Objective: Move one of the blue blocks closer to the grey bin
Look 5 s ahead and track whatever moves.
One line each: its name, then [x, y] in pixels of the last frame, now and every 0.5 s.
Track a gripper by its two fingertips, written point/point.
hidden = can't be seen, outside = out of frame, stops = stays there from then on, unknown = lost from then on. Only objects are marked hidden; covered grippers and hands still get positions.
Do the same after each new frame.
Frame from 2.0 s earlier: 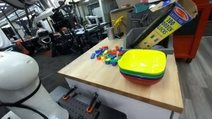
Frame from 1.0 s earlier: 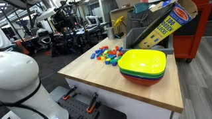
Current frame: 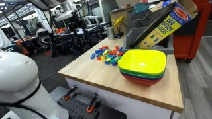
gripper: [86, 34]/[77, 36] [88, 36]/[80, 37] [89, 37]/[81, 38] [89, 37]/[81, 38] [89, 37]/[81, 38] [89, 39]/[81, 40] [91, 44]/[83, 45] [94, 46]/[87, 47] [99, 49]/[92, 49] [103, 51]/[95, 51] [104, 52]/[98, 53]

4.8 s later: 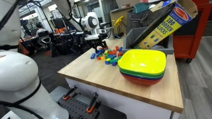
blue rectangular block: [99, 54] [99, 54] [98, 53] [99, 47] [106, 46] [113, 47] [121, 47] [122, 49] [123, 51] stops
gripper: [104, 52]/[97, 52] [102, 53]/[99, 54] [101, 53]/[100, 53] [102, 46]/[101, 46] [109, 44]/[108, 44] [116, 44]/[115, 45] [124, 44]/[123, 44] [126, 44]/[124, 46] [124, 42]/[120, 46] [114, 42]/[109, 44] [106, 42]/[101, 43]

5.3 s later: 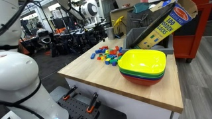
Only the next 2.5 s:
gripper: [104, 42]/[98, 42] [102, 41]/[94, 42] [99, 41]/[91, 42] [95, 42]/[86, 42] [90, 37]/[81, 37] [86, 32]/[77, 32]

